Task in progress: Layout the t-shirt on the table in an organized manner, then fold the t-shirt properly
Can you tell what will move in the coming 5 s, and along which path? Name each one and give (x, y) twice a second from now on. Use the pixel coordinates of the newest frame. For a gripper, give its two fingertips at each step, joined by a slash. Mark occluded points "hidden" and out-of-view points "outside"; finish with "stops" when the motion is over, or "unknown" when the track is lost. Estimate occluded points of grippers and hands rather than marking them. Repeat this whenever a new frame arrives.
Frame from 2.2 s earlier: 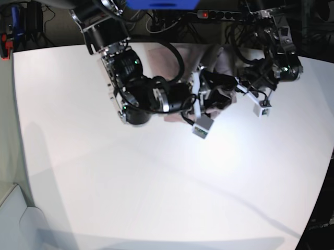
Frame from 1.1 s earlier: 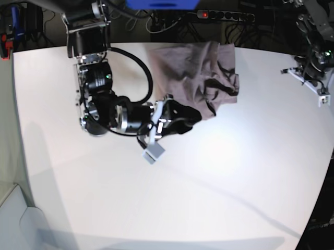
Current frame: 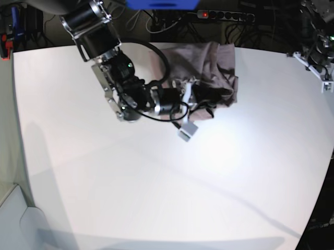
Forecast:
mauve t-shirt: (196, 81) (196, 81) (196, 81) (196, 81) (196, 81) (196, 81) (199, 82) (216, 83) (217, 80) (218, 77) (219, 73)
robot's left gripper: (306, 67)/(306, 67) (298, 70)/(298, 70) (285, 97)/(285, 97) (253, 107)/(229, 97) (239, 121)/(214, 107) (224, 113)/(205, 102) (241, 113)/(239, 112) (258, 102)/(256, 101) (260, 83)/(251, 81) (269, 76)/(241, 67) (269, 74)/(241, 65)
robot's right gripper: (220, 98)/(219, 99) (234, 78)/(233, 82) (200, 72)/(199, 75) (198, 67)/(197, 70) (198, 66)/(197, 68) (198, 66)/(197, 68) (197, 66)/(196, 68) (198, 66)/(197, 68) (200, 70)/(199, 72) (202, 69)/(201, 72) (217, 76)/(216, 79)

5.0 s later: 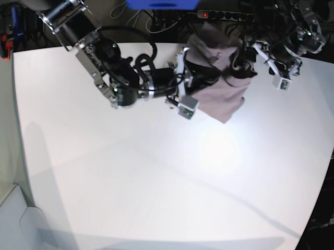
mauve t-shirt: (219, 73) (219, 73) (205, 89) (201, 94) (199, 96) (195, 100) (188, 106) (181, 110) (176, 112) (171, 115) (164, 117)
robot's left gripper: (269, 74)/(241, 65) (282, 71)/(252, 63) (280, 58)/(250, 50) (247, 70)/(217, 62) (231, 75)/(204, 71) (225, 82)/(202, 84) (224, 94)/(205, 104) (217, 106)/(197, 118) (213, 109)/(192, 121) (205, 106)/(201, 108) (202, 116)/(197, 115)
robot's right gripper: (217, 76)/(216, 79) (228, 93)/(226, 95) (192, 107)/(190, 108) (185, 134)/(183, 135) (178, 118)/(176, 119) (173, 110)/(171, 112) (167, 107)/(165, 108) (161, 114)/(159, 115) (158, 115)/(156, 117) (158, 115)/(156, 117) (142, 119)/(141, 120)

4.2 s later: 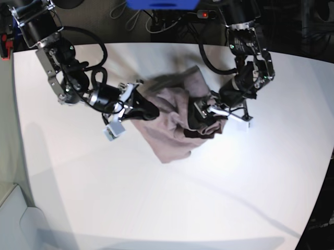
mauve t-shirt: (175, 113) (168, 116) (161, 118) (152, 117) (139, 108) (135, 109) (131, 110) (127, 111) (128, 114) (129, 116) (129, 116)
robot's left gripper: (213, 109)/(192, 122) (204, 107)/(200, 109) (203, 127)/(199, 124) (164, 144)/(163, 139) (141, 140)/(142, 135) (127, 138)/(128, 134) (123, 148)/(124, 141) (126, 137)/(128, 129) (126, 153)/(130, 135) (132, 184)/(129, 150) (208, 208)/(187, 178)
robot's right gripper: (158, 115)/(156, 117) (154, 119)/(152, 120) (115, 130)/(113, 131) (84, 118)/(82, 118) (76, 112)/(74, 112) (60, 109)/(58, 109) (60, 109)/(58, 109) (61, 109)/(59, 109) (60, 111)/(59, 111) (61, 110)/(59, 111) (63, 109)/(61, 110)

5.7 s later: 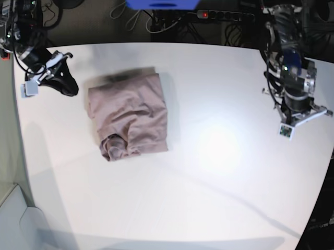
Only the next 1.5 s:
robot's left gripper: (296, 116)/(295, 116) (255, 31)/(254, 31) outside outside
robot's right gripper: (76, 93)/(74, 94) (53, 57)/(51, 57) (60, 12)/(58, 11) outside

